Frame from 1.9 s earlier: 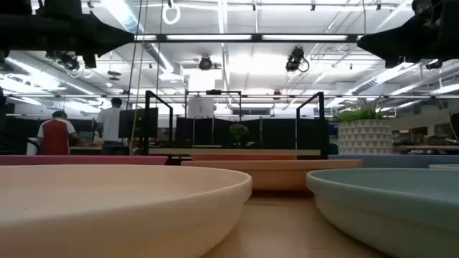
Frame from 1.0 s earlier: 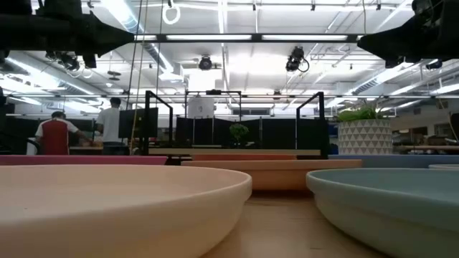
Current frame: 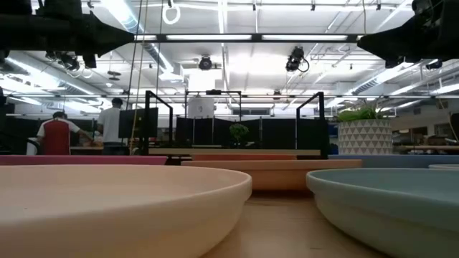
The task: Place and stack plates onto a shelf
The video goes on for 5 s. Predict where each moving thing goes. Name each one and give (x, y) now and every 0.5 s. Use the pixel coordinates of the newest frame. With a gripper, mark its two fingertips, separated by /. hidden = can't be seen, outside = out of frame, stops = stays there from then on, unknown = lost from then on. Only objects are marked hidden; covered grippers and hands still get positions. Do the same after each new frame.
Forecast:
robot's left gripper: (134, 37)/(134, 36) (134, 37)/(134, 36) (134, 37)/(134, 36) (134, 37)/(134, 36) (134, 37)/(134, 36) (134, 37)/(134, 36) (134, 37)/(134, 36) (135, 36)/(135, 36) (132, 16)/(132, 15) (152, 31)/(150, 24) (152, 39)/(148, 30)
robot's right gripper: (360, 41)/(358, 43) (360, 41)/(358, 43) (360, 41)/(358, 43) (360, 41)/(358, 43) (360, 41)/(358, 43) (360, 41)/(358, 43) (364, 14)/(362, 18) (354, 35)/(352, 39) (335, 72)/(334, 74) (309, 101)/(306, 100) (306, 140)/(299, 136)

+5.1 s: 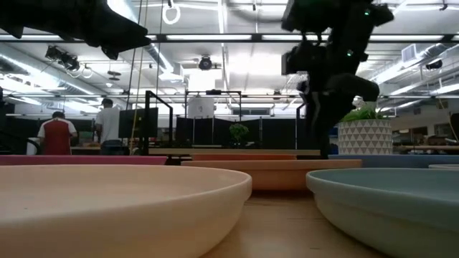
blue plate: (397, 164) (395, 163) (382, 155) (355, 147) (316, 138) (277, 128) (270, 131) (271, 137) (273, 141) stops
robot's left gripper: (151, 42)/(147, 33) (151, 41)/(147, 32) (151, 42)/(147, 33) (151, 42)/(148, 33) (154, 53)/(152, 43) (156, 67)/(155, 56) (155, 67)/(152, 55) (165, 87)/(161, 82) (184, 120)/(179, 121) (206, 145)/(200, 151) (208, 165)/(201, 172)
robot's right gripper: (318, 143)/(312, 140) (355, 158)/(352, 155) (373, 172)/(372, 171) (374, 126)/(374, 126) (320, 88)/(320, 88) (288, 127)/(288, 127) (289, 139)/(288, 137) (283, 120)/(282, 119) (285, 122)/(285, 121) (295, 126)/(294, 125) (297, 112)/(297, 111)

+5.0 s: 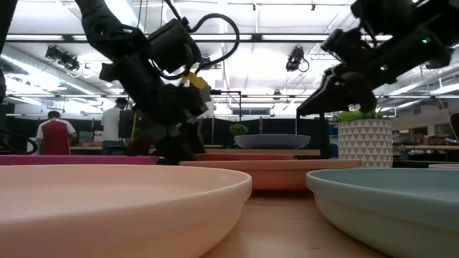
red plate: (242, 162) (223, 148) (230, 125) (256, 89) (268, 112) (271, 122) (269, 134) stops
magenta plate: (74, 166) (74, 166) (74, 166) (74, 166) (74, 166) (74, 166) (74, 166) (74, 166) (72, 166) (68, 166) (91, 155)
robot's left gripper: (208, 165)/(201, 172) (212, 149)/(211, 150) (222, 104)/(221, 104) (249, 73)/(249, 73) (265, 111)/(265, 112) (269, 125)/(269, 126) (272, 118)/(272, 124) (252, 117)/(251, 119) (165, 133)/(172, 131) (144, 156)/(154, 160) (140, 163)/(145, 165)
robot's right gripper: (297, 112)/(297, 111) (311, 122)/(310, 120) (309, 109)/(309, 108) (322, 107)/(323, 105) (328, 100)/(329, 99) (331, 100)/(332, 98) (333, 99)/(334, 97) (330, 97)/(330, 95) (316, 92)/(317, 90) (306, 85)/(307, 84) (305, 84)/(305, 83)

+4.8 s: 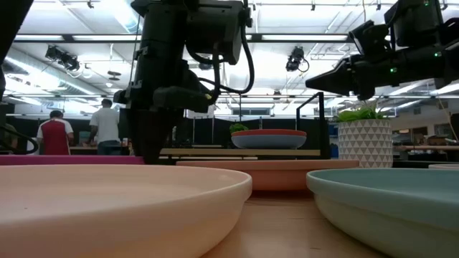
magenta plate: (66, 166) (128, 138) (189, 110) (238, 95) (259, 106) (270, 119) (268, 125) (268, 131) stops
orange plate: (268, 176) (268, 176) (268, 176) (268, 176) (268, 176) (268, 176) (268, 176) (268, 176) (268, 176) (268, 176) (244, 180)
pale peach plate: (108, 211) (108, 211) (108, 211) (108, 211) (108, 211) (108, 211) (108, 211) (108, 211) (108, 211) (108, 211) (90, 215)
robot's left gripper: (139, 161)/(147, 166) (132, 163)/(133, 163) (201, 90)/(202, 90) (235, 87)/(235, 87) (255, 102)/(255, 102) (256, 119)/(256, 120) (257, 113)/(256, 116) (256, 121)/(255, 117) (233, 161)/(236, 160) (234, 166)/(236, 164) (232, 164)/(232, 164)
robot's right gripper: (305, 84)/(305, 83) (305, 86)/(305, 85) (308, 99)/(307, 98) (319, 102)/(317, 102) (330, 104)/(328, 105) (334, 108)/(332, 108) (332, 107)/(331, 108) (326, 98)/(325, 97) (316, 93)/(315, 92) (312, 96)/(312, 95) (313, 96)/(312, 96)

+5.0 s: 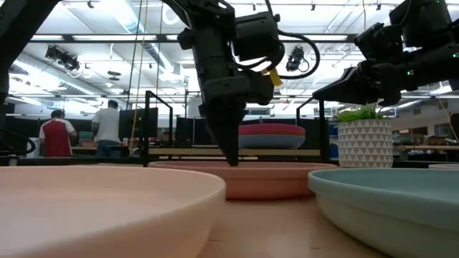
orange plate: (244, 180) (224, 161) (205, 142) (191, 134) (195, 135) (195, 144) stops
robot's left gripper: (232, 164)/(232, 164) (222, 124)/(222, 124) (202, 122)/(202, 122) (196, 120)/(196, 120) (199, 122)/(199, 122) (202, 125)/(202, 126) (201, 128)/(201, 129) (242, 115)/(241, 113) (247, 127)/(244, 128) (248, 135)/(245, 136) (221, 131)/(219, 132)
robot's right gripper: (313, 96)/(312, 96) (314, 100)/(313, 99) (316, 105)/(315, 105) (316, 107)/(315, 107) (315, 116)/(315, 115) (315, 116)/(314, 116) (313, 112)/(313, 111) (312, 109)/(311, 108) (344, 130)/(341, 129) (423, 147)/(403, 150) (456, 183)/(435, 183)

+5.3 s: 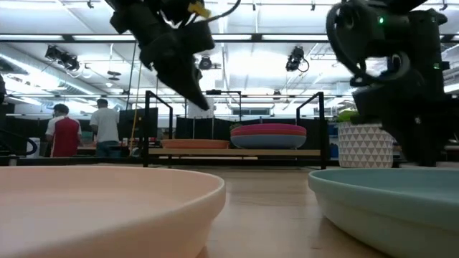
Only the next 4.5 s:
blue plate: (268, 141) (268, 141) (268, 141) (267, 141) (263, 141) (260, 141) stops
red plate: (268, 136) (268, 136) (268, 136) (267, 136) (263, 136) (260, 136) stops
magenta plate: (268, 131) (268, 131) (268, 131) (267, 131) (263, 131) (260, 131) stops
orange plate: (195, 144) (195, 144) (195, 144) (194, 144) (190, 144) (186, 144) stops
cream plate: (446, 171) (359, 151) (306, 135) (302, 126) (302, 115) (301, 103) (301, 84) (271, 77) (214, 102) (197, 118)
wooden shelf with black frame: (236, 142) (236, 142) (236, 142) (234, 142) (230, 142) (225, 142) stops
robot's left gripper: (208, 109)/(206, 108) (226, 100)/(225, 98) (235, 98)/(240, 96) (246, 85)/(232, 103) (262, 91)/(246, 113) (261, 94)/(250, 109) (261, 95)/(257, 101) (246, 65)/(243, 70) (198, 100)/(197, 103) (178, 120)/(177, 124)
robot's right gripper: (418, 176)/(417, 176) (331, 133)/(331, 133) (302, 114)/(302, 114) (310, 119)/(310, 119) (302, 114)/(302, 114) (302, 111)/(303, 112) (306, 100)/(307, 103) (325, 62)/(326, 67) (327, 65)/(328, 68) (330, 77)/(330, 80)

